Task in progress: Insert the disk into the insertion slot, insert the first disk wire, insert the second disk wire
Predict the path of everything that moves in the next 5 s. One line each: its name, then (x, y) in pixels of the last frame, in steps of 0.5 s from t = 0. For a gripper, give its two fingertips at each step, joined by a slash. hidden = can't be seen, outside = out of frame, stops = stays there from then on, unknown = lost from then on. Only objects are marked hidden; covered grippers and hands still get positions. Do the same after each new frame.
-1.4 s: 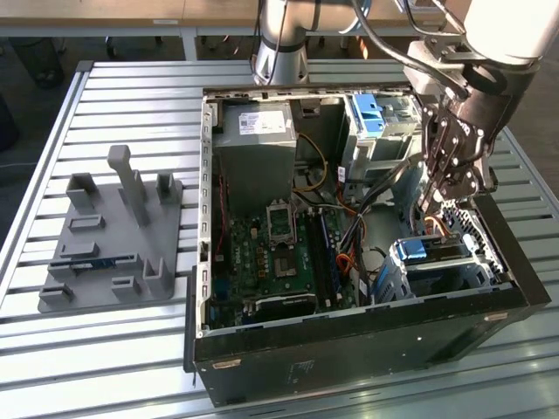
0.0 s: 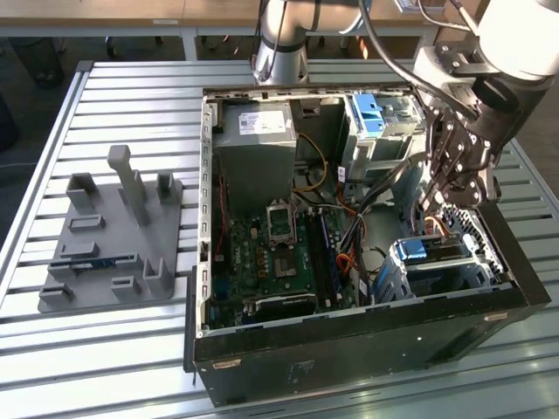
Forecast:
disk wire with light blue connector: (426, 206) (428, 211) (431, 215) (431, 217) (431, 217) (432, 219) (434, 222) (434, 223) (435, 226) stops
gripper: (434, 189)/(436, 192) (437, 193)/(439, 196) (441, 199)/(443, 202) (442, 200)/(445, 203) (442, 200)/(445, 203) (442, 200)/(445, 203) (444, 202)/(446, 205) (446, 205)/(448, 208) (447, 206)/(449, 209) stops

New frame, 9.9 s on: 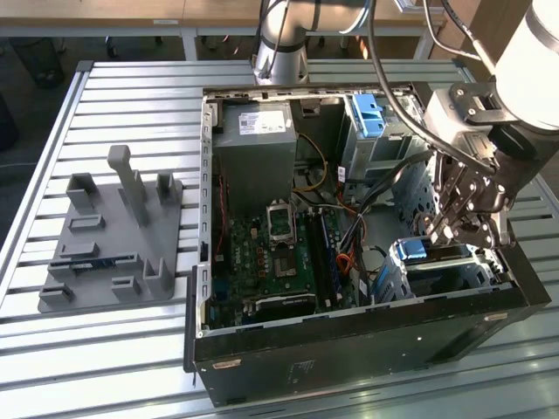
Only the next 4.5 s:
gripper: (447, 213)/(449, 216) (447, 214)/(449, 217) (446, 215)/(449, 219) (446, 217)/(448, 220) (445, 213)/(450, 220) (448, 198)/(459, 214) (454, 184)/(465, 200) (462, 170)/(473, 186) (464, 165)/(476, 181) (465, 164)/(476, 180)

